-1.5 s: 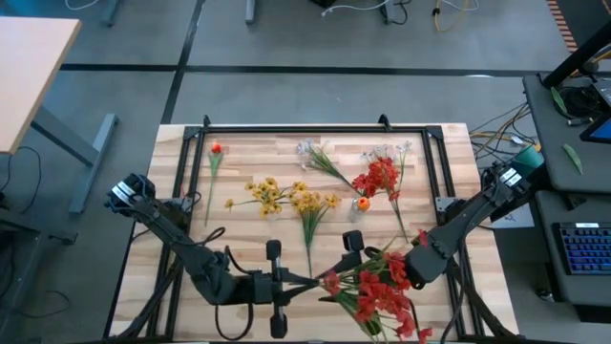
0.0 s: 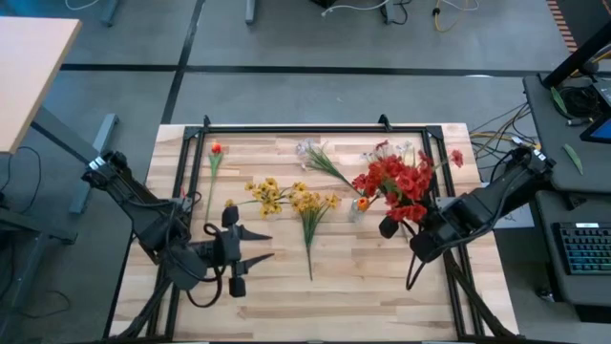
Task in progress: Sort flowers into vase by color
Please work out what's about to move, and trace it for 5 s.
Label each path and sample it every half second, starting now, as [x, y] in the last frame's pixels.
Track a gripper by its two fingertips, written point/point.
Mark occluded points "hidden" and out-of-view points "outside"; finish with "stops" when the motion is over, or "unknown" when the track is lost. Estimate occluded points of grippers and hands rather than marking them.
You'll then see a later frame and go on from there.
red flower bouquet: [404, 188] [399, 189] [394, 191] [389, 190] [389, 190] [387, 192] [385, 192] [382, 191] [379, 190] [376, 192] [371, 195]
orange tulip: [362, 204] [361, 204] [361, 203] [359, 201] [358, 201] [356, 199] [355, 199] [352, 198] [355, 198] [355, 196] [352, 192]
robot's right gripper: [378, 184]/[378, 184] [371, 184]/[372, 184] [371, 186]/[371, 186] [368, 190]/[370, 187] [363, 196]/[373, 185] [366, 193]/[369, 190] [367, 192]/[367, 192] [365, 192]/[366, 192] stops

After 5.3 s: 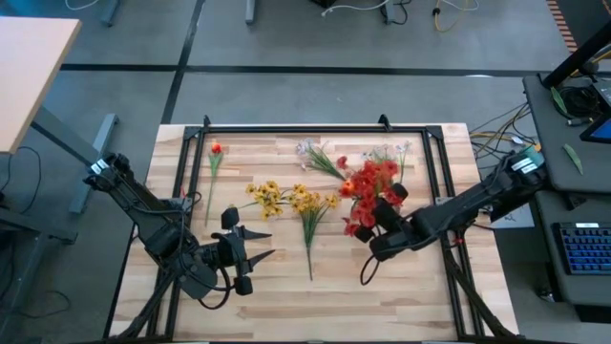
robot's left gripper: [273, 236]/[275, 249] [273, 236]/[275, 249] [272, 236]/[275, 249] [272, 236]/[275, 249] [272, 236]/[275, 248] [271, 235]/[274, 248] [271, 235]/[274, 247] [260, 227]/[264, 238] [239, 219]/[245, 227] [239, 219]/[244, 226] [237, 214]/[243, 222]
robot's right gripper: [360, 197]/[360, 197] [359, 197]/[359, 197] [358, 199]/[364, 192] [358, 204]/[368, 191] [358, 209]/[369, 193] [357, 210]/[367, 193] [361, 211]/[371, 194] [369, 222]/[377, 205] [378, 220]/[387, 203] [379, 216]/[387, 200] [385, 208]/[391, 191]

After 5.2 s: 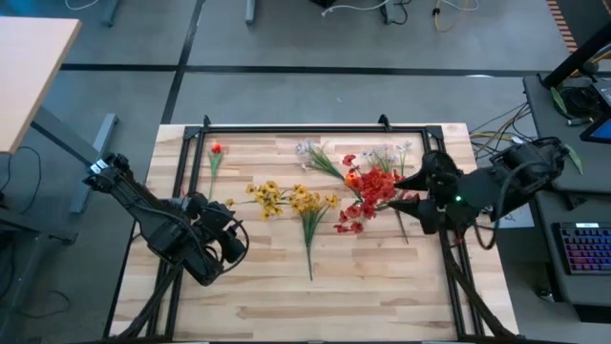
robot's left gripper: [236, 213]/[242, 220] [231, 204]/[237, 212] [235, 195]/[241, 203] stops
robot's right gripper: [389, 204]/[394, 187] [404, 157]/[414, 146] [400, 131]/[418, 124] [396, 115]/[411, 111] [400, 129]/[416, 124] [394, 153]/[411, 149] [388, 172]/[405, 168] [383, 177]/[400, 174] [382, 182]/[399, 178] [384, 193]/[401, 187] [383, 195]/[398, 190]

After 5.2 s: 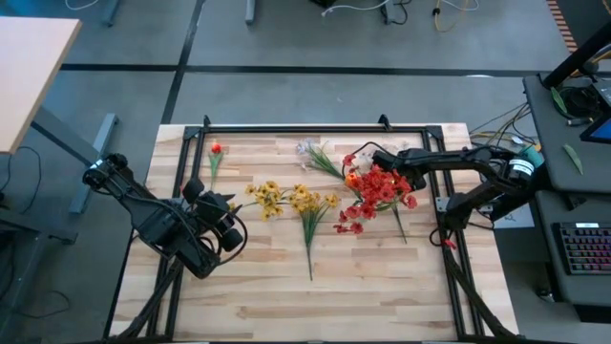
white flower bouquet: [387, 172] [385, 171] [384, 141] [390, 75] [382, 52] [335, 101] [269, 174] [269, 184] [269, 194] [271, 217] [276, 220]
robot's left gripper: [236, 196]/[242, 204] [236, 196]/[242, 204] [245, 202]/[250, 211] [255, 204]/[260, 214] [274, 234]/[273, 247] [279, 232]/[279, 246] [275, 210]/[278, 224] [276, 198]/[282, 221] [283, 208]/[286, 225] [284, 214]/[285, 215] [284, 216]/[284, 216]
robot's right gripper: [384, 195]/[396, 191] [387, 192]/[389, 192] [385, 179]/[385, 179] [391, 100]/[391, 100] [372, 90]/[372, 90] [309, 154]/[309, 154] [278, 204]/[278, 204] [276, 210]/[276, 210] [273, 216]/[273, 216] [272, 216]/[272, 216] [274, 216]/[273, 199]

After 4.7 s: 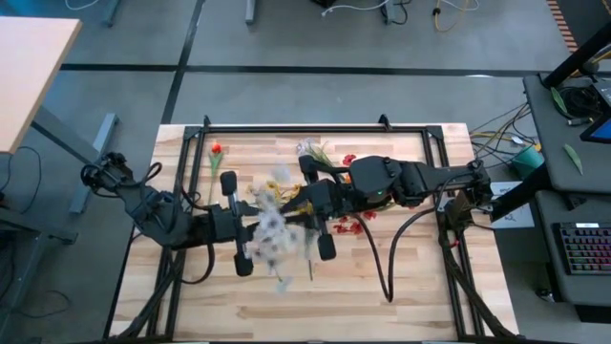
white flower bouquet: [273, 228] [279, 214] [232, 150] [203, 112] [210, 119] [223, 127] [235, 131] [247, 137] [252, 144] [251, 165] [249, 161]
robot's left gripper: [284, 215]/[285, 215] [283, 212]/[283, 212] [258, 186]/[258, 186] [225, 144]/[225, 144] [240, 156]/[240, 156] [249, 167]/[249, 167] [253, 171]/[253, 171] [259, 175]/[259, 175] [259, 177]/[261, 180] [254, 177]/[259, 188] [242, 184]/[248, 196]
robot's right gripper: [273, 218]/[272, 214] [280, 216]/[279, 194] [299, 216]/[298, 192] [308, 216]/[307, 192] [332, 170]/[333, 149] [344, 163]/[347, 144] stops

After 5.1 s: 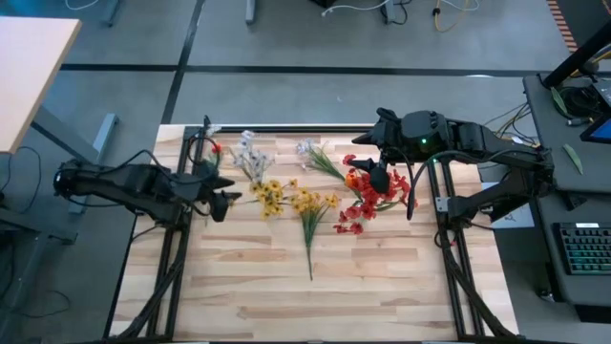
robot's left gripper: [235, 183]/[242, 194] [217, 186]/[225, 196] [208, 187]/[215, 198] [198, 205]/[208, 213] [195, 211]/[206, 218] [179, 229]/[187, 235] [191, 209]/[198, 215] [202, 202]/[210, 207] [212, 198]/[221, 202] [206, 194]/[215, 197] [209, 194]/[218, 197]

